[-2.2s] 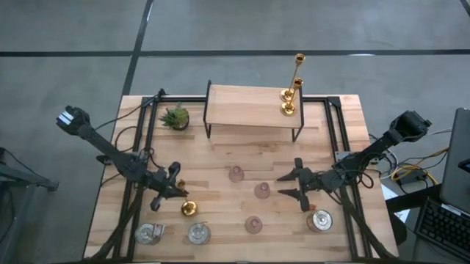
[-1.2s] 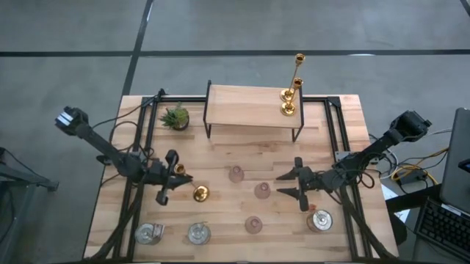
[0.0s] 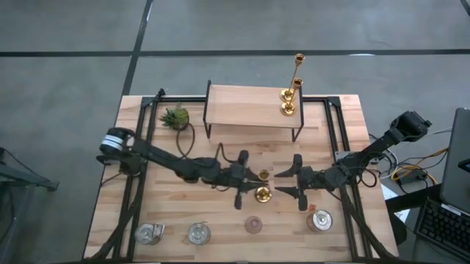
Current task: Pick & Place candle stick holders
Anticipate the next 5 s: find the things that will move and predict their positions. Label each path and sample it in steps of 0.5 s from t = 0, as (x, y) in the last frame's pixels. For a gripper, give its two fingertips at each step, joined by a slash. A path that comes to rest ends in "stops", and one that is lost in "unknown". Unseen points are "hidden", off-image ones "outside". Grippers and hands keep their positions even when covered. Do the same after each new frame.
gold candlestick holder: (263, 187) (268, 185) (273, 183) (278, 182) (278, 178) (283, 165) (292, 144) (296, 123) (296, 111) (295, 108) (295, 106)
robot's left gripper: (269, 179)/(269, 181) (283, 175)/(283, 177) (284, 176)/(284, 178) (283, 176)/(283, 178) (283, 172)/(283, 180) (280, 162)/(282, 175) (277, 154)/(281, 166) stops
robot's right gripper: (275, 187)/(274, 176) (275, 187)/(274, 176) (275, 183)/(274, 178) (275, 181)/(275, 181) (275, 179)/(275, 179) (280, 164)/(280, 164) (290, 143)/(290, 143) (294, 122)/(294, 121) (293, 112)/(293, 112) stops

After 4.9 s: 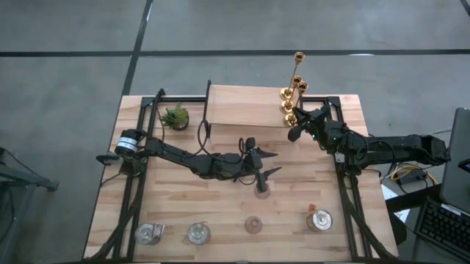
robot's left gripper: (277, 154)/(281, 166) (277, 154)/(281, 166) (277, 154)/(280, 167) (276, 155)/(280, 167) (276, 155)/(280, 167) (276, 155)/(280, 167) (277, 157)/(280, 170) (277, 166)/(278, 177) (261, 175)/(261, 176) (228, 170)/(228, 171) (215, 167)/(215, 168)
robot's right gripper: (293, 108)/(293, 108) (290, 110)/(292, 109) (288, 111)/(293, 108) (288, 119)/(295, 113) (290, 126)/(296, 119) (288, 138)/(293, 130) (287, 160)/(290, 151) (287, 175)/(287, 173) (284, 177)/(284, 177) (283, 178)/(283, 178) (280, 179)/(280, 179)

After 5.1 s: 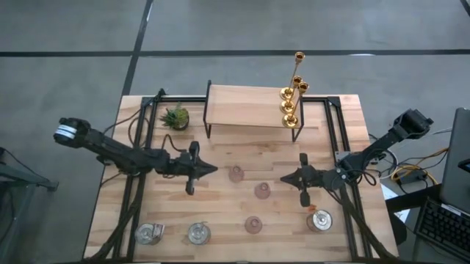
pink glass vase: (262, 191) (262, 191) (262, 191) (262, 190) (262, 188) (261, 188) (262, 186) (264, 184) (266, 181) (268, 178) (268, 174)
robot's left gripper: (218, 168)/(218, 169) (250, 178)/(250, 185) (267, 190)/(266, 201) (265, 184)/(264, 193) (264, 185)/(264, 187) (265, 184)/(264, 185) (265, 182)/(265, 183) (267, 177)/(267, 177) (268, 173)/(268, 174) (268, 170)/(268, 171) (268, 165)/(268, 166)
robot's right gripper: (280, 179)/(280, 179) (280, 180)/(280, 180) (282, 182)/(282, 182) (282, 182)/(282, 182) (282, 182)/(282, 182) (282, 182)/(282, 182) (283, 182)/(283, 182) (294, 175)/(294, 175) stops

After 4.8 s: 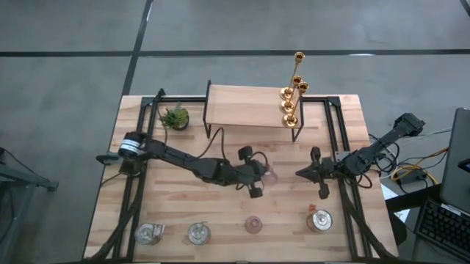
pink glass vase: (269, 176) (267, 172) (265, 168) (263, 163) (262, 155) (260, 139) (260, 120) (262, 103) (268, 100) (267, 103) (268, 104)
robot's left gripper: (268, 167)/(268, 168) (266, 162)/(267, 163) (263, 157)/(263, 158) (259, 151)/(259, 152) (256, 143)/(257, 144) (257, 128)/(257, 129) (255, 102)/(255, 103) (260, 93)/(260, 94) (270, 92)/(270, 93) (269, 95)/(269, 96) (271, 96)/(271, 97)

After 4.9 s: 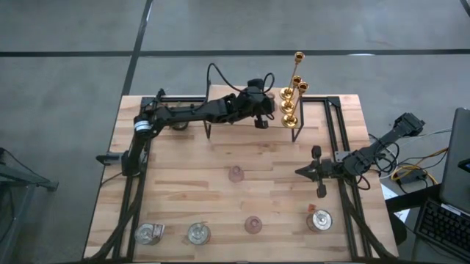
robot's left gripper: (271, 96)/(271, 98) (271, 95)/(272, 97) (273, 95)/(274, 97) (273, 94)/(274, 96) (271, 91)/(272, 93) (263, 115)/(264, 119) (251, 143)/(254, 156) (232, 162)/(236, 175) (225, 170)/(230, 181) (227, 169)/(232, 179) (231, 167)/(237, 177)

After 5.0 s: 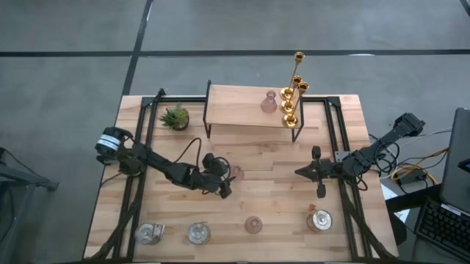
pink glass vase: (236, 174) (236, 173) (236, 172) (236, 171) (238, 169) (250, 159) (257, 127) (252, 93) (253, 87) (256, 89) (258, 91)
robot's left gripper: (231, 167)/(237, 177) (233, 163)/(239, 172) (236, 162)/(242, 171) (237, 163)/(241, 169) (239, 162)/(242, 168) (250, 151)/(254, 156) (257, 118)/(262, 124) (246, 80)/(252, 84) (248, 75)/(253, 79) (256, 80)/(260, 84) (257, 80)/(262, 85)

